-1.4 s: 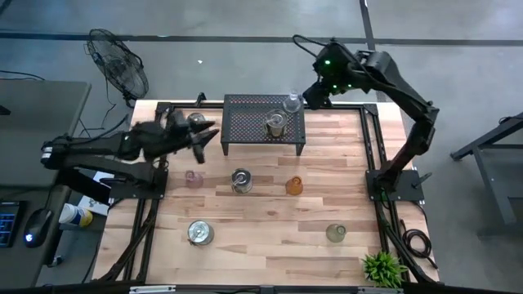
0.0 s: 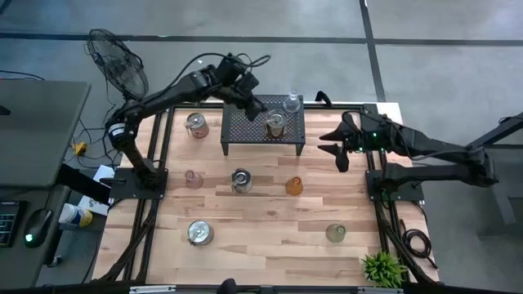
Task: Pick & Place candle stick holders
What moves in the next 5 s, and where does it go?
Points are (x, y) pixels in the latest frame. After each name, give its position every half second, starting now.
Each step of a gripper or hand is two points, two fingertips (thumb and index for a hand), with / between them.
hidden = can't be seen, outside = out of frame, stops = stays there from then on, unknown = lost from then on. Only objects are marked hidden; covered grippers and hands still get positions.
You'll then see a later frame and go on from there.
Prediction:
silver-lidded glass jar with pale contents: (276, 123) (276, 124) (276, 124) (276, 124) (275, 126) (274, 128) (270, 127) (253, 118) (241, 111) (239, 105) (239, 101)
robot's left gripper: (263, 103)/(267, 107) (263, 99)/(267, 103) (265, 107)/(271, 111) (264, 110)/(270, 114) (263, 113)/(269, 117) (266, 116)/(267, 116) (262, 112)/(262, 112) (247, 103)/(247, 103) (240, 98)/(240, 98) (240, 90)/(240, 90) (240, 86)/(240, 86)

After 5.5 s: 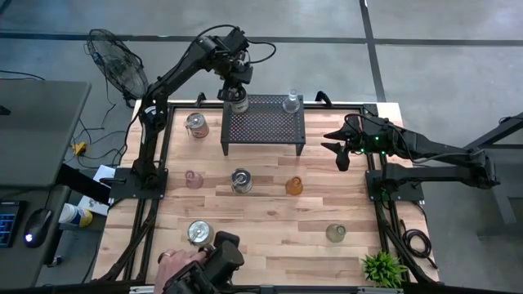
human hand: (201, 274)/(206, 253) (201, 272)/(205, 252) (201, 271)/(206, 250) (201, 270)/(207, 248) (202, 272)/(208, 250) (204, 278)/(208, 255) (200, 285)/(203, 264) (195, 292)/(187, 283) outside outside outside
robot's left gripper: (240, 85)/(240, 85) (239, 83)/(239, 83) (239, 82)/(239, 82) (239, 82)/(239, 82) (242, 79)/(241, 83) (242, 79)/(241, 83) (240, 79)/(240, 84) (236, 76)/(237, 80) (230, 88)/(231, 92) (230, 91)/(232, 95) (226, 88)/(228, 92)

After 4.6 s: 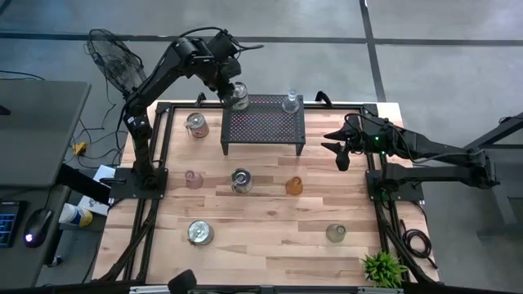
robot's left gripper: (230, 91)/(232, 94) (224, 87)/(227, 90) (211, 99)/(214, 102) (198, 113)/(202, 115) (184, 112)/(188, 113) (186, 114)/(189, 114) (187, 116)/(191, 117) (186, 116)/(190, 117) (187, 120)/(190, 121) stops

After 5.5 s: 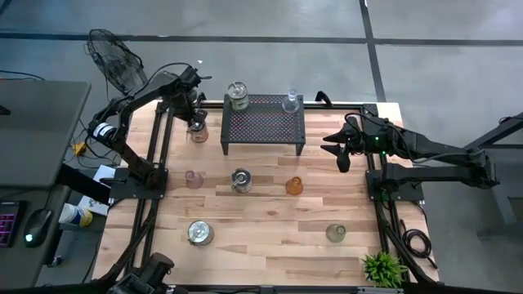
silver-lidded glass jar with orange contents: (198, 130) (197, 129) (197, 125) (200, 114) (220, 115) (239, 116) (257, 114) (260, 107) (259, 104) (259, 100) (258, 97)
robot's left gripper: (190, 120)/(190, 120) (188, 119)/(188, 119) (185, 119)/(186, 119) (187, 102)/(187, 102) (207, 102)/(207, 102) (232, 107)/(232, 107) (249, 103)/(249, 103) (252, 95)/(252, 95) (254, 89)/(254, 89) (253, 88)/(253, 88) (251, 86)/(251, 86)
robot's right gripper: (320, 146)/(322, 140) (323, 131)/(327, 126) stops

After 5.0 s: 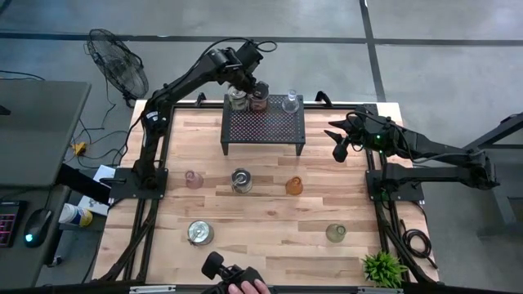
robot's left gripper: (251, 86)/(251, 86) (250, 87)/(250, 87) (250, 85)/(250, 85) (249, 85)/(249, 85) (248, 87)/(248, 87) (247, 85)/(249, 86) (250, 84)/(252, 85) (250, 75)/(252, 77) (238, 77)/(240, 79) (242, 95)/(243, 98) (241, 108)/(243, 111)

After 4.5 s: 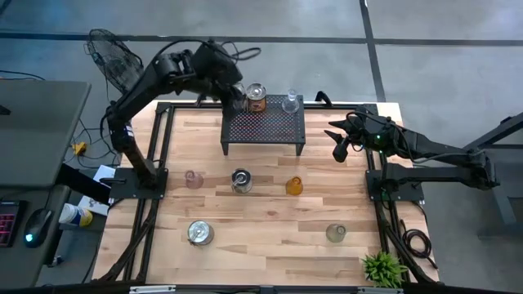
robot's left gripper: (242, 95)/(243, 98) (241, 108)/(243, 111) (224, 127)/(225, 130) (199, 143)/(200, 145) (187, 164)/(189, 166) (187, 166)/(189, 168) (183, 164)/(190, 169) (182, 167)/(188, 172) (184, 167)/(190, 173) stops

